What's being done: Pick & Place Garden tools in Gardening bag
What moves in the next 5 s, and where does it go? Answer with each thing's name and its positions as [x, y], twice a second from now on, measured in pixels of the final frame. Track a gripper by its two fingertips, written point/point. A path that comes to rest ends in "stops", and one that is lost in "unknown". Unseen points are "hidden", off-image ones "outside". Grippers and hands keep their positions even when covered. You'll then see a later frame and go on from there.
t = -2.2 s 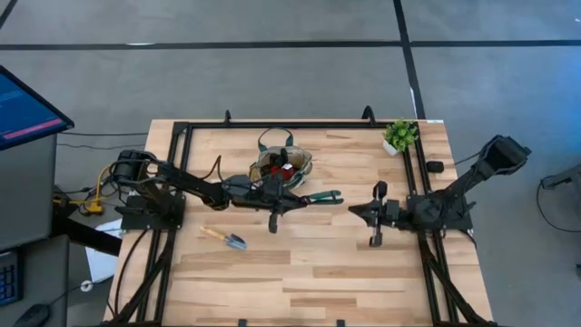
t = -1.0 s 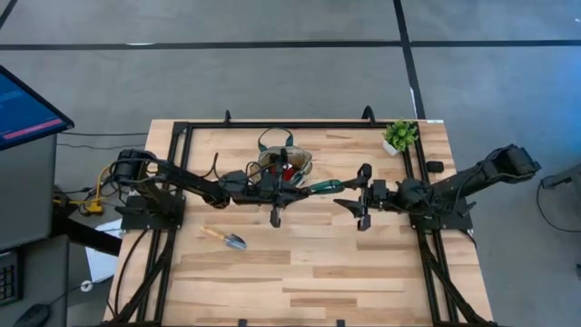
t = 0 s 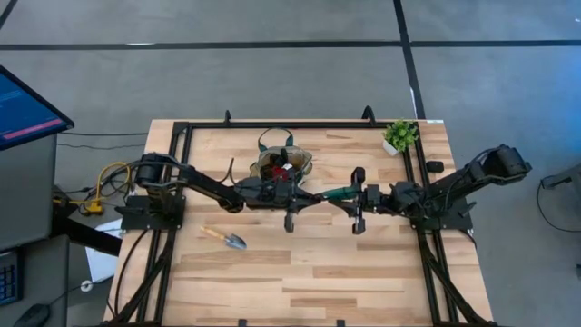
green-handled pruning shears: [333, 194] [330, 196] [327, 198] [324, 196] [322, 184] [319, 172] [322, 155] [316, 157] [309, 163] [307, 170] [306, 178]
robot's left gripper: [320, 197]/[320, 198] [320, 198]/[320, 199] [317, 195]/[317, 199] [295, 198]/[295, 200] [263, 200]/[263, 200] [249, 194]/[249, 195] stops
robot's right gripper: [329, 201]/[329, 195] [329, 201]/[329, 197] [329, 202]/[329, 198] [318, 202]/[318, 198] [311, 186]/[311, 182] [316, 169]/[317, 166] [321, 160]/[322, 156] [316, 160]/[317, 157] [309, 167]/[310, 164] [309, 167]/[309, 163] [308, 182]/[307, 179]

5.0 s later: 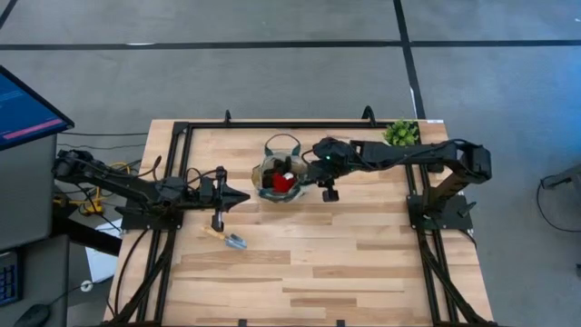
green-handled pruning shears: [306, 178] [304, 198] [302, 207] stops
canvas gardening bag: [280, 175] [278, 187] stops
robot's left gripper: [250, 197]/[250, 197] [250, 197]/[250, 197] [250, 197]/[250, 197] [251, 197]/[251, 197] [251, 196]/[251, 196] [251, 196]/[251, 196] [250, 197]/[250, 197] [248, 218]/[248, 218] [246, 225]/[246, 226] [252, 204]/[252, 204] [271, 198]/[271, 199]
robot's right gripper: [308, 182]/[307, 179] [304, 207]/[302, 203] [302, 212]/[301, 208] [302, 212]/[300, 209] [303, 214]/[299, 203] [310, 206]/[305, 187] [327, 208]/[325, 201] [326, 221]/[326, 221] [321, 223]/[321, 223] [316, 207]/[316, 207] [314, 197]/[314, 197]

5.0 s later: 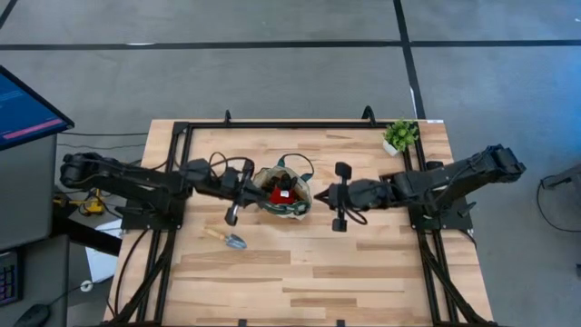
robot's left gripper: [271, 198]/[271, 199] [275, 185]/[275, 186] [268, 193]/[268, 193] [235, 214]/[235, 214] [228, 230]/[228, 230] [229, 223]/[229, 224] [222, 233]/[222, 233] [213, 227]/[213, 227] [210, 227]/[210, 227] [216, 239]/[216, 239] [230, 250]/[230, 250]
robot's right gripper: [314, 197]/[314, 197] [311, 195]/[311, 195] [310, 195]/[310, 195] [313, 197]/[313, 197] [314, 197]/[314, 197] [314, 198]/[314, 198] [316, 199]/[316, 199] [317, 207]/[317, 207] [320, 216]/[320, 216] stops

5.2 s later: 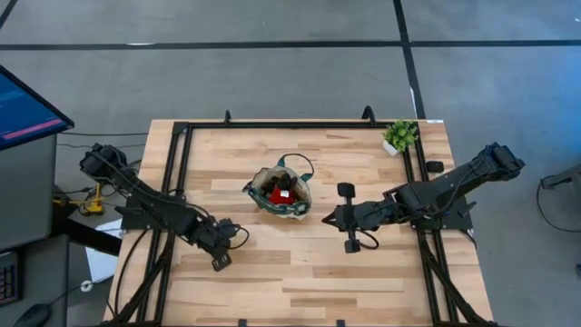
wooden-handled trowel: hidden [236, 240] [244, 238] [251, 238] [254, 240] stops
robot's left gripper: [227, 250]/[227, 250] [220, 245]/[220, 245] [232, 245]/[232, 245] [252, 246]/[252, 246] [254, 244]/[254, 244] [252, 242]/[252, 242] [257, 231]/[259, 235] [255, 238]/[258, 243] [265, 246]/[265, 246] [261, 237]/[261, 237] [258, 242]/[258, 242]
robot's right gripper: [323, 221]/[323, 221] [323, 223]/[323, 223] [323, 223]/[323, 223] [323, 223]/[323, 223] [323, 223]/[323, 223] [312, 232]/[312, 232] [313, 238]/[313, 238] [313, 238]/[313, 238] [316, 244]/[316, 244] [322, 250]/[322, 250] [321, 249]/[321, 249]

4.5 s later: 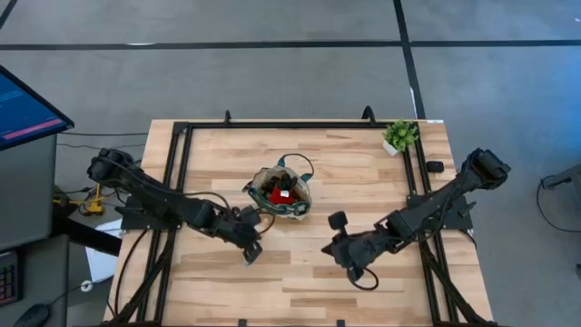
wooden-handled trowel: [257, 243] [257, 243] [257, 243] [257, 243] [257, 243] [255, 243] [253, 243] [251, 243] [249, 243] [249, 221] [255, 206]
robot's left gripper: [261, 237]/[261, 237] [258, 242]/[258, 242] [258, 242]/[258, 242] [261, 235]/[262, 236] [258, 232]/[264, 237] [250, 236]/[257, 242] [251, 241]/[257, 246] [252, 244]/[254, 247] [252, 246]/[253, 248] [254, 226]/[254, 229] [255, 200]/[256, 203]

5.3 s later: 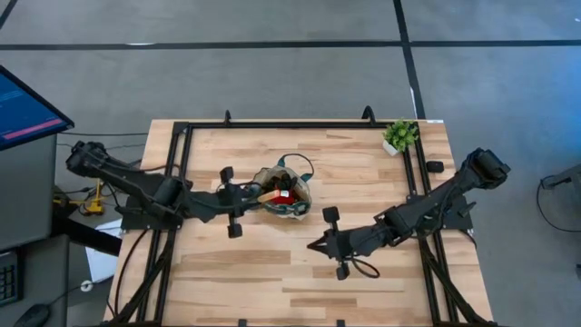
green-handled pruning shears: [300, 207] [300, 207] [300, 207] [299, 208] [289, 220] stops
robot's left gripper: [261, 197]/[261, 200] [269, 188]/[270, 190] [272, 197]/[272, 200] [262, 205]/[262, 208] [255, 202]/[255, 205] stops
robot's right gripper: [307, 246]/[307, 246] [311, 216]/[311, 216] [323, 210]/[323, 210] [311, 197]/[311, 197] [299, 219]/[299, 219] [302, 224]/[302, 224] [314, 207]/[314, 205] [312, 207]/[310, 194] [310, 199]/[308, 188] [307, 202]/[306, 197] [307, 198]/[307, 198]

